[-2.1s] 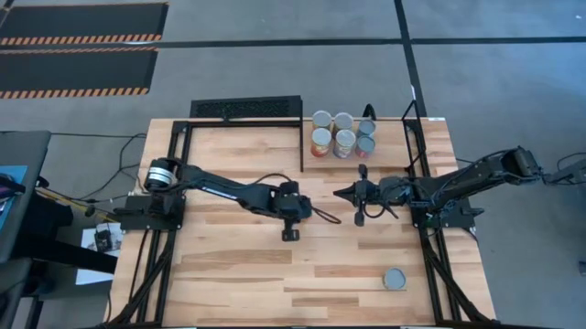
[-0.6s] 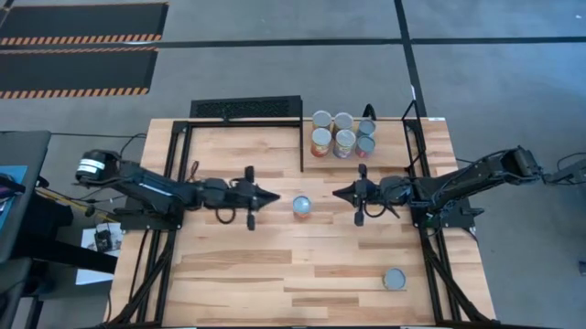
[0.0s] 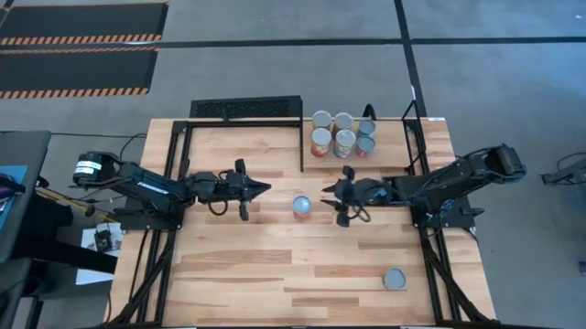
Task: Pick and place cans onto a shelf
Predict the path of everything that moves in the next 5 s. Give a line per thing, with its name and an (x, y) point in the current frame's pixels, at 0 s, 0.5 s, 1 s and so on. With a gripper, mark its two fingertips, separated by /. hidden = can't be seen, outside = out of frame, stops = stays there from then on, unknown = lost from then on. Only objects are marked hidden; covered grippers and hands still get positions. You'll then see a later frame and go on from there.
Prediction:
small orange-labelled can: (301, 207) (301, 207) (301, 207) (304, 205) (314, 203) hidden hidden hidden hidden hidden hidden
robot's left gripper: (271, 187)/(271, 187) (270, 183)/(270, 183) (266, 182)/(266, 182) (254, 176)/(254, 176) stops
robot's right gripper: (321, 200)/(322, 190) (311, 211)/(311, 198) (307, 216)/(306, 204) (305, 215)/(304, 209) (310, 210)/(310, 209) (353, 208)/(353, 208) (382, 170)/(382, 170) (383, 137)/(384, 137) (383, 131)/(384, 131) (381, 131)/(384, 129) (380, 127)/(385, 124)

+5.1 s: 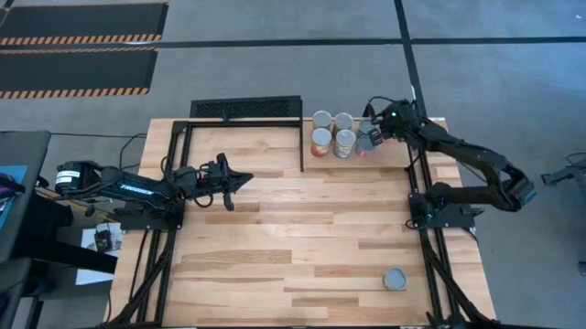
robot's right gripper: (381, 125)/(387, 122) (374, 149)/(374, 149) (360, 221)/(360, 221) (386, 272)/(388, 268) (390, 289)/(396, 279) (388, 279)/(389, 278) (376, 213)/(376, 213) (387, 164)/(387, 164) (389, 154)/(390, 154) (387, 152)/(387, 152) (388, 150)/(391, 146)

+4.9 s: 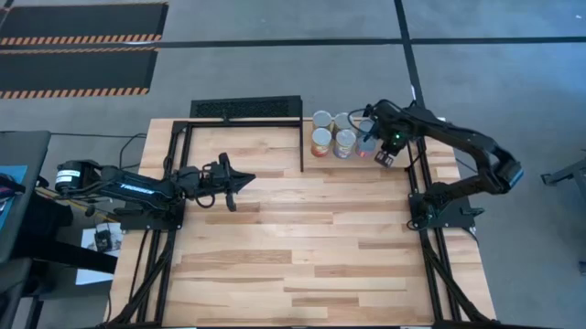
robot's left gripper: (256, 176)/(256, 176) (256, 178)/(256, 178) (257, 182)/(257, 182) (246, 188)/(246, 188) (238, 191)/(238, 191) (232, 185)/(232, 185) (224, 178)/(224, 178) (225, 164)/(225, 164) stops
robot's right gripper: (388, 151)/(390, 147) (378, 146)/(381, 141) (344, 164)/(344, 163) (355, 184)/(355, 184) (370, 186)/(370, 186) (366, 180)/(367, 180) (371, 162)/(371, 162) (373, 156)/(374, 155) stops

